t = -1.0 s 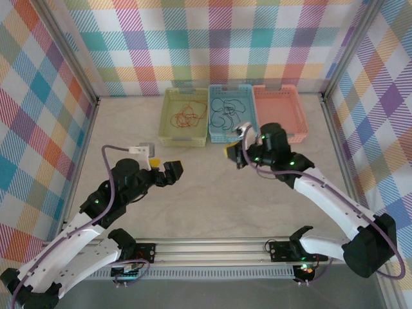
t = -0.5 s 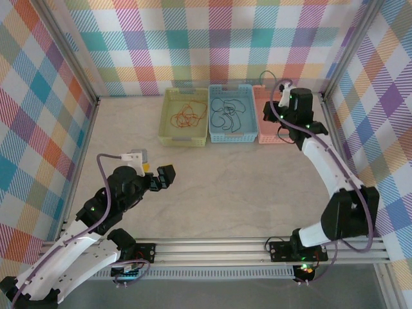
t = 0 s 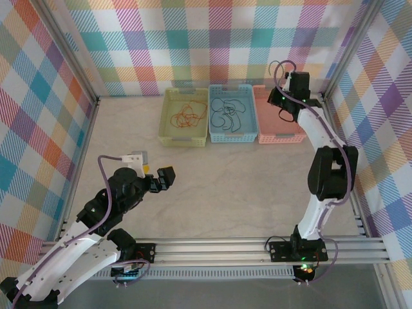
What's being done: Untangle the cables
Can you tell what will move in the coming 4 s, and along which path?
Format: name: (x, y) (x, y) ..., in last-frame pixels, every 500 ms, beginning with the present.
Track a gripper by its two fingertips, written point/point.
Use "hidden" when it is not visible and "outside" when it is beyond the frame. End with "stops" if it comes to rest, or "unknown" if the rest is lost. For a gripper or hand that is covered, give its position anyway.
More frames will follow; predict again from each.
black cable: (279, 106) (275, 112) (271, 119) stops
robot's left gripper: (150, 167)/(172, 167) (150, 167)/(172, 167) (152, 167)/(174, 168) (143, 165)/(166, 163) (136, 153)/(163, 153) (126, 155)/(150, 154) (125, 157)/(147, 154) (133, 154)/(155, 153) (133, 153)/(154, 152)
robot's right gripper: (272, 95)/(272, 95) (265, 105)/(266, 106) (262, 108)/(267, 114) (270, 101)/(278, 109) (277, 145)/(294, 149) (276, 155)/(297, 158) (277, 151)/(298, 153) (275, 144)/(296, 144) (275, 146)/(296, 147)

